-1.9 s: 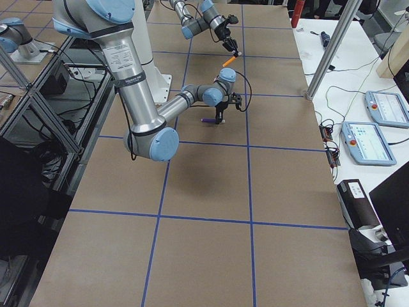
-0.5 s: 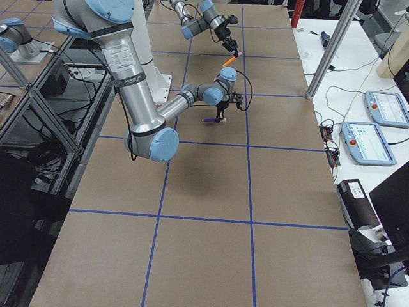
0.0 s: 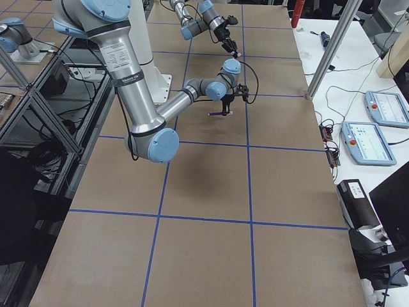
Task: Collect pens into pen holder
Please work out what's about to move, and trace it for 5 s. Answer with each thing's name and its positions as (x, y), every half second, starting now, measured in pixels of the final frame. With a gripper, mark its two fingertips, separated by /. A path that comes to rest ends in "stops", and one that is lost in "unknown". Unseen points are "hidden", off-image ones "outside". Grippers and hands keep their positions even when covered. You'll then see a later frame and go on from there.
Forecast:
purple pen: (220, 113) (224, 109) (228, 105) (228, 104) (229, 102) (231, 99) (236, 88) (245, 68) (238, 61) (233, 64) (229, 69)
orange pen: (231, 60) hidden hidden hidden hidden hidden hidden hidden (222, 86) stops
robot's left gripper: (238, 59)/(237, 59) (239, 64)/(238, 65) (235, 68)/(234, 69) (233, 72)/(232, 73) (232, 74)/(231, 75) (232, 73)/(229, 74) (234, 68)/(228, 69) (242, 60)/(238, 62) (247, 47)/(245, 50) (248, 44)/(246, 47) (248, 43)/(246, 47)
robot's right gripper: (224, 113)/(224, 115) (229, 108)/(229, 111) (231, 104)/(231, 107) (231, 103)/(232, 105) (232, 101)/(232, 104) (234, 98)/(235, 101) (242, 83)/(242, 86) (247, 66)/(249, 69) (242, 56)/(243, 59) (230, 63)/(232, 65) (228, 69)/(230, 71)

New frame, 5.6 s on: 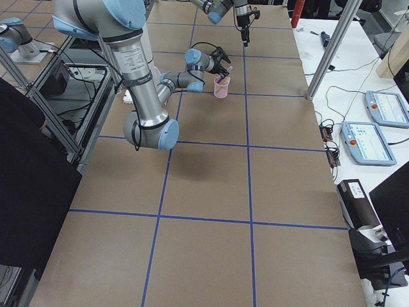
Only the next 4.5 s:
robot's left gripper: (248, 44)/(246, 48) (248, 44)/(246, 48) (249, 40)/(248, 43) (257, 18)/(255, 23) (254, 6)/(250, 11) (246, 8)/(241, 14) (243, 1)/(240, 6) outside stops
robot's right gripper: (226, 72)/(228, 74) (224, 64)/(230, 72) (227, 55)/(234, 66) (240, 63)/(246, 76) (247, 100)/(251, 114) (254, 138)/(256, 152) (256, 160)/(256, 179) (248, 176)/(247, 198) (242, 186)/(241, 208) (239, 186)/(236, 209)

